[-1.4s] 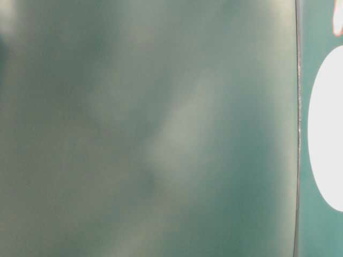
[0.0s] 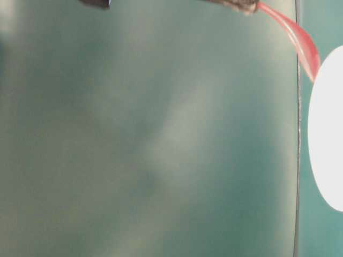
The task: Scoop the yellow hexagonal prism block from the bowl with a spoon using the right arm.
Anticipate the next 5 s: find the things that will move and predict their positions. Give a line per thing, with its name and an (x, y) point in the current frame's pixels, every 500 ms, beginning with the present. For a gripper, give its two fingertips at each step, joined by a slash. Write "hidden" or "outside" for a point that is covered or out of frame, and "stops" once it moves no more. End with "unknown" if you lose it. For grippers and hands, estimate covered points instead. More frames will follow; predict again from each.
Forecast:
red spoon: (287, 26) (297, 41) (307, 54) (315, 58) (323, 64) (328, 78) (333, 93) (337, 97) (337, 96) (336, 103) (336, 103)
black robot gripper: (257, 5)/(254, 10) (270, 27)/(267, 33) (283, 46)/(280, 53) (299, 53)/(296, 59) (312, 61)/(310, 67) (320, 75)/(317, 80) (327, 89)/(325, 93) (337, 94)/(334, 96) (341, 98)/(338, 99) (338, 101)/(335, 102) (335, 94)/(331, 96)

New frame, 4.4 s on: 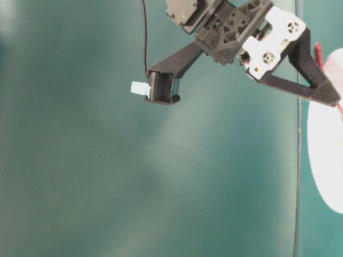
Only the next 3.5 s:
red spoon: (337, 103) (336, 103) (335, 103) (317, 106) (280, 106) (254, 106) (231, 106) (202, 103)
yellow hexagonal block: (342, 144) (341, 146) (341, 149) (319, 142) (279, 139) (253, 139) (230, 139) (201, 136)
black robot gripper: (339, 102)/(336, 104) (335, 95)/(332, 97) (332, 88)/(327, 90) (309, 79)/(304, 83) (269, 75)/(264, 80) (243, 75)/(237, 80) (219, 75)/(214, 80) (191, 72)/(185, 77)

